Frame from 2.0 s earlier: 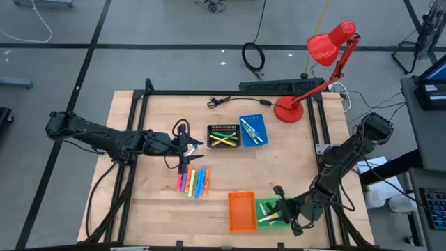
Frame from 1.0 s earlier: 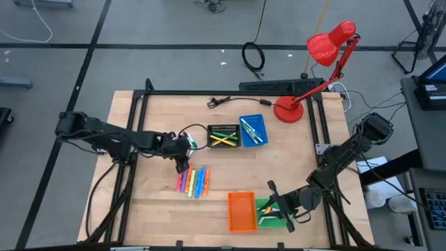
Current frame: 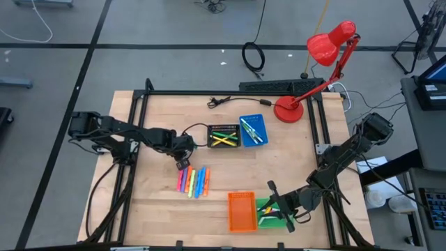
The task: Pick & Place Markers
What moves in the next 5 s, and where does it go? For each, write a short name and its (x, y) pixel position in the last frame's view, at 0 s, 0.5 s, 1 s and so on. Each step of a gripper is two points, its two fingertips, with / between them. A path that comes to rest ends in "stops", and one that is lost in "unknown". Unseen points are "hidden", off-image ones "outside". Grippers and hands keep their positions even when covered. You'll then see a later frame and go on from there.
white marker with red cap: hidden (194, 146) (210, 158) (227, 168) (234, 172) (234, 172) (237, 176) (251, 189) (265, 203) (274, 213) (276, 219)
robot's left gripper: (179, 154)/(180, 155) (186, 148)/(186, 149) (211, 163)/(211, 165) (232, 169)/(232, 171) (234, 170)/(234, 172) (234, 170)/(234, 172) (234, 171)/(233, 173) (233, 168)/(231, 175) (215, 145)/(215, 153) (205, 134)/(207, 141) (204, 133)/(206, 140)
robot's right gripper: (259, 216)/(258, 213) (251, 200)/(250, 197) (237, 168)/(237, 165) (237, 173)/(237, 160) (230, 179)/(230, 165) (229, 178)/(229, 168) (229, 175)/(229, 171) (230, 173)/(230, 172) (251, 191)/(251, 190) (273, 223)/(272, 221) (268, 218)/(267, 215)

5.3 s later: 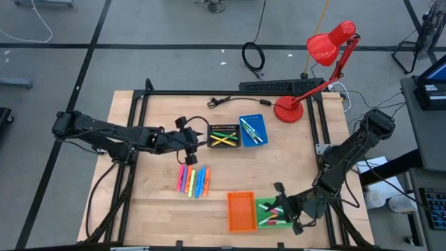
white marker with black cap: hidden hidden (187, 140) (187, 140) (187, 140) hidden hidden (189, 140) (188, 140) (196, 147) (208, 155)
robot's left gripper: (204, 134)/(205, 140) (192, 133)/(194, 138) (183, 134)/(187, 138) (183, 136)/(187, 139) (182, 128)/(187, 131) (185, 138)/(189, 141) (178, 143)/(182, 147) (175, 142)/(179, 146) (176, 143)/(176, 144) (184, 136)/(184, 137) (207, 156)/(207, 157)
robot's right gripper: (268, 219)/(266, 213) (267, 218)/(265, 212) (264, 215)/(262, 208) (265, 214)/(262, 208) (265, 214)/(263, 208) (264, 215)/(262, 209) (264, 215)/(262, 209) (264, 215)/(262, 209) (264, 214)/(262, 209) (264, 214)/(262, 208) (246, 183)/(246, 177)

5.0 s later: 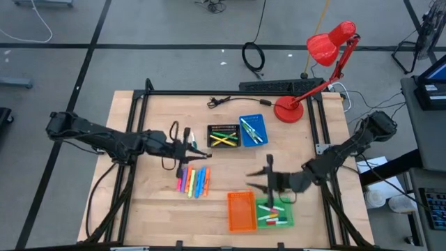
white marker with black cap: (208, 155) (215, 166) (220, 169) (220, 169) (232, 183) (254, 206) hidden hidden (264, 217) stops
robot's left gripper: (207, 156)/(207, 157) (214, 165)/(214, 166) (219, 169)/(218, 171) (219, 169)/(218, 171) (216, 161)/(213, 169) (196, 149)/(196, 156) (194, 141)/(196, 147) (194, 141)/(196, 146) (194, 141)/(196, 146) (190, 137)/(193, 142) (191, 139)/(195, 143)
robot's right gripper: (246, 183)/(246, 177) (226, 176)/(226, 162) (216, 176)/(217, 161) (215, 170)/(215, 169) (224, 180)/(223, 178) (254, 211)/(253, 210) (266, 214)/(266, 213) (265, 218)/(264, 215) (263, 225)/(260, 217) stops

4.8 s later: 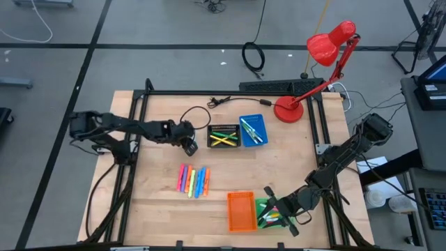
white marker with green cap: (193, 140) (195, 140) (197, 139) (197, 139) (197, 139) (197, 137) (198, 137) (198, 137) (198, 139) (197, 142) (208, 162)
robot's left gripper: (189, 138)/(193, 142) (190, 137)/(194, 142) (194, 131)/(196, 137) (196, 135)/(196, 141) (197, 133)/(198, 139) (199, 138)/(199, 144) (196, 140)/(197, 146) (195, 141)/(196, 146) (194, 142)/(194, 144) (197, 142)/(197, 143) (210, 161)/(209, 163)
robot's right gripper: (262, 227)/(258, 220) (262, 227)/(258, 220) (262, 227)/(258, 220) (262, 227)/(258, 220) (262, 227)/(258, 220) (262, 227)/(258, 220) (262, 227)/(258, 220) (262, 227)/(258, 220) (262, 226)/(259, 219) (258, 220)/(255, 213) (236, 175)/(237, 166)

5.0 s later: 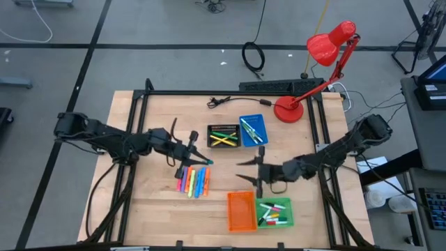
white marker with green cap: (208, 162) (216, 169) (221, 173) (223, 174) (234, 184) (256, 203) (269, 211) stops
robot's left gripper: (210, 161)/(209, 163) (222, 169)/(221, 171) (222, 172)/(221, 174) (222, 171)/(220, 176) (222, 172)/(219, 178) (220, 170)/(218, 176) (220, 162)/(219, 168) (199, 162)/(199, 168) (185, 168)/(187, 173) (176, 177)/(180, 179) (175, 177)/(179, 180)
robot's right gripper: (236, 175)/(237, 166) (222, 173)/(223, 158) (217, 177)/(217, 168) (218, 177)/(218, 176) (229, 181)/(229, 180) (256, 213)/(255, 212) (269, 222)/(267, 217) (257, 212)/(255, 205) (249, 182)/(249, 175) (259, 183)/(258, 175) (261, 189)/(260, 181)

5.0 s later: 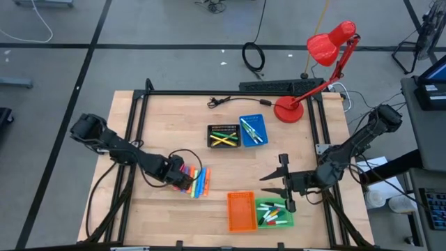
pink highlighter: (179, 176) (179, 169) (196, 169) (221, 182) (238, 191) (239, 190) (241, 189) (245, 199) (245, 213) (240, 210) (238, 210)
robot's left gripper: (175, 177)/(179, 180) (169, 167)/(171, 168) (198, 169)/(200, 172) (224, 182)/(224, 186) (239, 192)/(239, 196) (240, 191)/(240, 195) (242, 187)/(242, 190) (233, 187)/(232, 201) (225, 173)/(228, 186) (219, 171)/(222, 183) (215, 174)/(218, 185)
robot's right gripper: (261, 189)/(260, 181) (261, 189)/(260, 182) (257, 191)/(256, 184) (239, 193)/(238, 186) (236, 194)/(234, 181) (236, 194)/(234, 183) (235, 190)/(235, 188) (241, 206)/(241, 204) (239, 214)/(238, 212) (238, 216)/(235, 204) (249, 226)/(241, 211)

